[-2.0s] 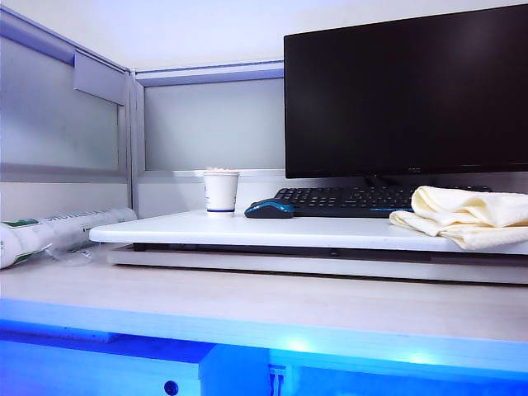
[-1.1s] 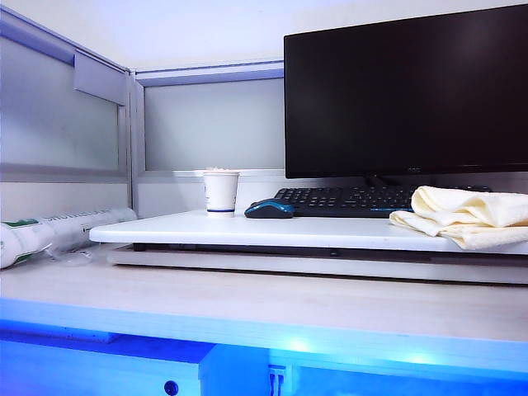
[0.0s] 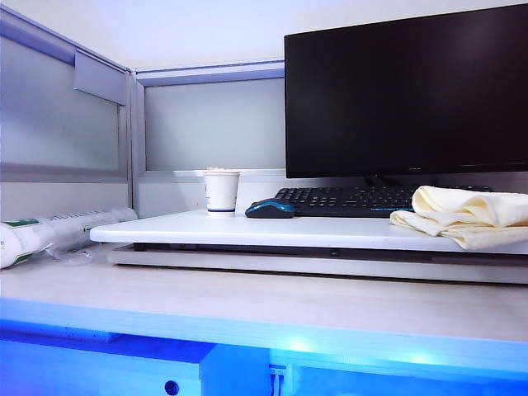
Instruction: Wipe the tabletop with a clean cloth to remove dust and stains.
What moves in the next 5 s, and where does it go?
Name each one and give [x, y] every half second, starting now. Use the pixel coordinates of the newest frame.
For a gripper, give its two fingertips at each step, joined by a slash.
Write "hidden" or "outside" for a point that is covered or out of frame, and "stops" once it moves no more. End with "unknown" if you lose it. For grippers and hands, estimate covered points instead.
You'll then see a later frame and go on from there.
pale yellow cloth: [470, 217] [471, 217] [472, 217] [469, 215] [430, 215] [329, 213] [234, 213] [213, 214] [237, 215] [304, 214] [396, 215]
white paper cup: [221, 192] [221, 192] [221, 192] [221, 192] [221, 192] [221, 192] [205, 192] [199, 192] stops
black and blue computer mouse: [270, 209] [270, 209] [270, 209] [270, 209] [270, 209] [270, 209] hidden hidden hidden [238, 208] [238, 208]
robot's right gripper: outside [500, 131]/outside [503, 208]/outside [510, 228]/[521, 230] [470, 228]/[480, 229] [359, 224]/[367, 226] [259, 222]/[266, 225] [241, 224]/[248, 227] [263, 226]/[270, 229] [328, 224]/[335, 226] [428, 229]/[437, 232]

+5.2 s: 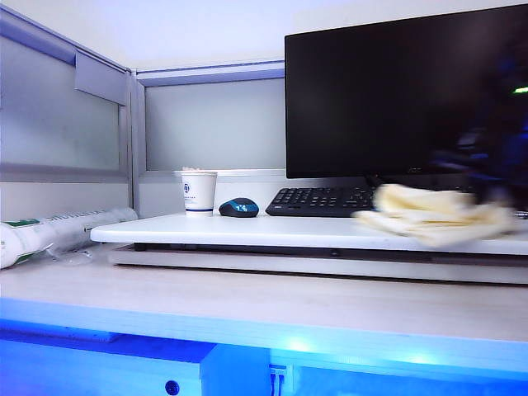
pale yellow cloth: [433, 216] [514, 216] [524, 215] [491, 215] [404, 215] [310, 213] [249, 213] [225, 213] [224, 214] [234, 215] [264, 214]
robot's right gripper: [471, 230]/[481, 233] outside outside outside [432, 225]/[441, 227] [338, 221]/[345, 224] [275, 219]/[282, 222] [251, 218]/[258, 222] [253, 220]/[260, 224] [268, 222]/[275, 226] [300, 224]/[307, 226]

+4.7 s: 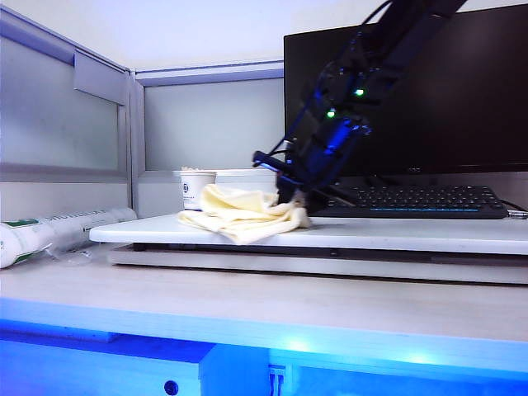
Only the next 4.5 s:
pale yellow cloth: [243, 215] [280, 212] [294, 211] [303, 212] stops
robot's right gripper: [277, 223]/[285, 226] [313, 223]/[321, 226] [325, 224]/[333, 226] [316, 211]/[350, 222] [310, 139]/[354, 156] [319, 38]/[364, 63] outside outside outside outside

